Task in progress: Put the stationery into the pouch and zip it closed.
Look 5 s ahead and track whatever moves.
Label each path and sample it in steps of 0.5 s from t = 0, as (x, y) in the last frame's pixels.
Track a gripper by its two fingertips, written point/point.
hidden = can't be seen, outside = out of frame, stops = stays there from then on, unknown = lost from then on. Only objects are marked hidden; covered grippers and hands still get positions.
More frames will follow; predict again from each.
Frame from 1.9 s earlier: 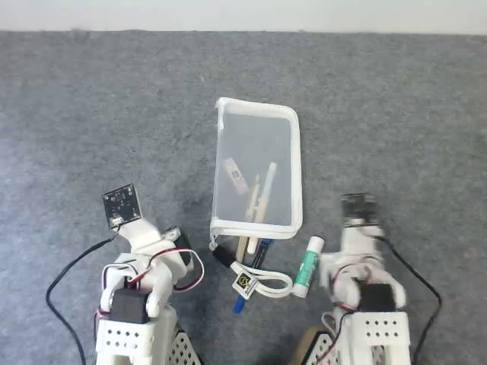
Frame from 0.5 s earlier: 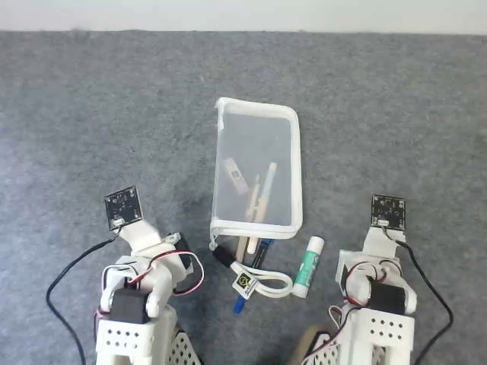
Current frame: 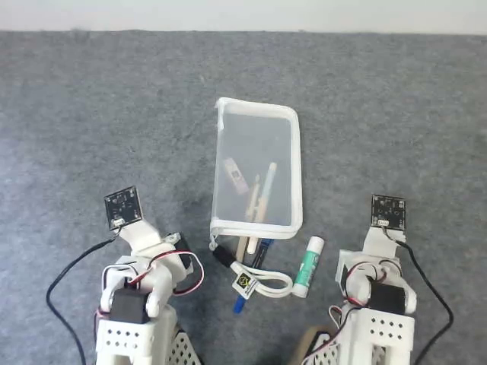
left gripper: (164, 238)/(170, 235) (164, 238)/(170, 235) (170, 238)/(177, 235) (167, 230)/(174, 226) (163, 222)/(170, 217) (162, 217)/(168, 214) (162, 215)/(168, 216) (142, 210)/(148, 211) (120, 206)/(130, 202) (106, 207)/(119, 200) (96, 211)/(119, 198)
right gripper: (364, 253)/(370, 254) (364, 253)/(370, 254) (364, 253)/(370, 254) (367, 247)/(373, 248) (371, 241)/(377, 241) (373, 225)/(379, 225) (375, 204)/(382, 201) (348, 200)/(354, 195) (298, 213)/(307, 206) (251, 237)/(268, 225) (230, 254)/(251, 238)

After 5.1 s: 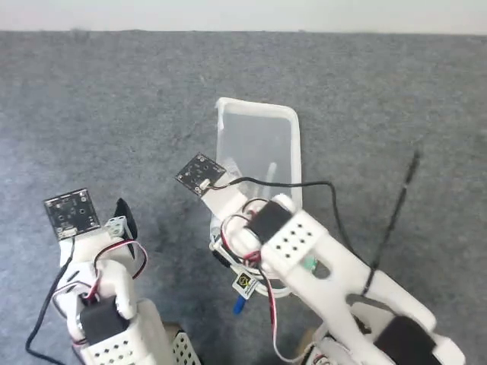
translucent white zipper pouch: (257, 169) (257, 169) (257, 169) (257, 169) (258, 167) (260, 164) (266, 158) (268, 156) (270, 155) (271, 159) (272, 161)
left gripper: (94, 212)/(120, 198) (94, 212)/(120, 198) (93, 211)/(120, 196) (92, 211)/(119, 195) (91, 210)/(123, 193) (98, 204)/(145, 188) (139, 191)/(190, 190) (163, 187)/(213, 195) (185, 184)/(233, 200) (198, 186)/(242, 204) (200, 191)/(242, 209)
right gripper: (227, 257)/(248, 240) (224, 268)/(245, 247) (228, 266)/(240, 253) (231, 264)/(237, 257) (234, 257)/(240, 250) (242, 240)/(248, 234) (250, 221)/(257, 215) (255, 218)/(261, 212) (259, 217)/(265, 211) (258, 226)/(265, 219) (260, 231)/(266, 225)

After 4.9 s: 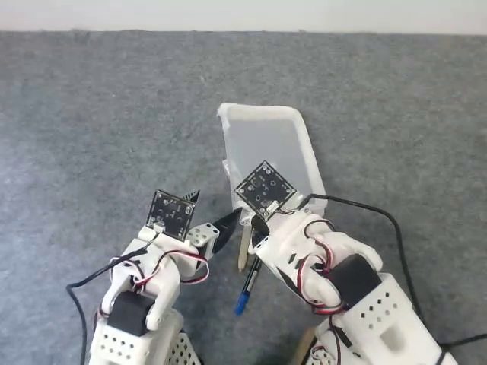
translucent white zipper pouch: (272, 160) (272, 163) (267, 165) (255, 164) (243, 164) (232, 165) (212, 162) (202, 160) (194, 159) (200, 160) (203, 166)
left gripper: (199, 190)/(242, 208) (201, 195)/(242, 212) (199, 196)/(233, 211) (191, 192)/(209, 201) (183, 189)/(187, 192) (168, 188)/(174, 189) (146, 185)/(151, 185) (137, 184)/(142, 184) (129, 183)/(136, 183) (130, 183)/(153, 186) (136, 184)/(161, 189)
right gripper: (260, 230)/(266, 224) (258, 234)/(264, 228) (257, 235)/(263, 229) (257, 232)/(264, 226) (259, 229)/(265, 223) (265, 224)/(271, 218) (268, 219)/(274, 213) (271, 216)/(277, 210) (274, 212)/(280, 206) (272, 211)/(278, 205) (266, 217)/(272, 211)

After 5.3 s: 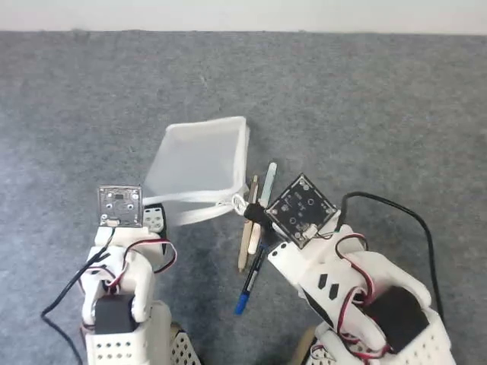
translucent white zipper pouch: (198, 171) (189, 179) (179, 181) (170, 179) (170, 179) (170, 179) (170, 179) (170, 178) (169, 171) (169, 165) (171, 163)
green and white glue stick: hidden hidden (309, 268) (309, 268) (309, 268) (310, 268) (314, 268) (313, 267) (311, 266) (309, 263) (310, 251)
left gripper: (141, 186)/(147, 186) (134, 187)/(140, 187) (124, 187)/(129, 186) (116, 187)/(122, 186) (116, 187)/(122, 186) (116, 187)/(122, 186) (116, 187)/(122, 186) (115, 185)/(121, 184) (111, 169)/(117, 168) (108, 155)/(114, 155) (111, 152)/(117, 151)
right gripper: (263, 224)/(269, 217) (275, 216)/(286, 209) (298, 202)/(317, 192) (304, 225)/(328, 220) (303, 244)/(329, 239) (303, 249)/(326, 244) (305, 249)/(322, 246) (305, 248)/(321, 245) (302, 246)/(319, 243) (300, 242)/(317, 239) (300, 230)/(317, 227)

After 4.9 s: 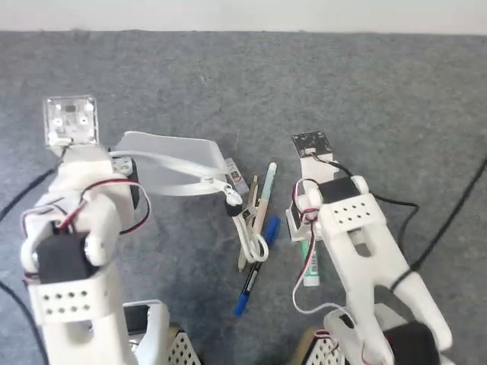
translucent white zipper pouch: (170, 163) (175, 162) (176, 162) (176, 162) (177, 162) stops
green and white glue stick: (309, 253) (315, 243) (293, 222) (272, 201) (250, 179) (230, 162) (198, 146) (182, 136) (179, 132) (187, 138) (189, 140)
left gripper: (109, 151)/(115, 150) (119, 157)/(125, 156) stops
right gripper: (300, 232)/(317, 229) (301, 222)/(320, 218) (278, 213)/(297, 198) (254, 203)/(273, 178) (231, 194)/(250, 158) (210, 170)/(228, 140) (177, 145)/(195, 125) (162, 133)/(179, 114) (160, 128)/(176, 110) (168, 134)/(185, 117) (170, 136)/(187, 118)

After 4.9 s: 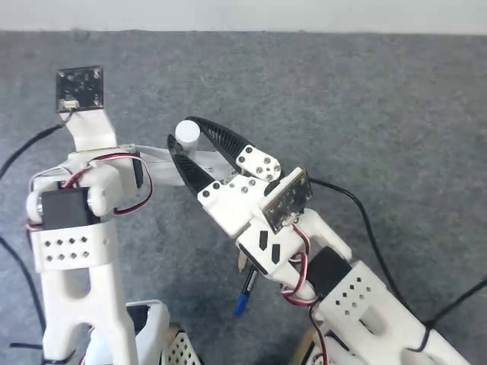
translucent white zipper pouch: (180, 164) (180, 164) (180, 164) (179, 162) (178, 159) (179, 162) (175, 163) (168, 163) (162, 162) stops
green and white glue stick: (188, 139) (193, 141) (190, 145) (182, 150) (180, 153) (177, 161) (170, 162) (165, 163) (159, 163) stops
left gripper: (122, 159)/(127, 158) (122, 159)/(127, 158) (122, 159)/(127, 158) (122, 159)/(127, 158) (122, 159)/(127, 158) (122, 159)/(127, 158) (119, 159)/(124, 158) (112, 159)/(117, 158) (106, 160)/(111, 158) stops
right gripper: (169, 135)/(186, 118) (175, 137)/(192, 120) (172, 139)/(189, 124) (166, 145)/(182, 130) (164, 150)/(179, 132) (174, 156)/(192, 134) (200, 153)/(221, 128) (232, 142)/(259, 122) (249, 157)/(282, 141) (257, 170)/(289, 158) (259, 174)/(287, 165)

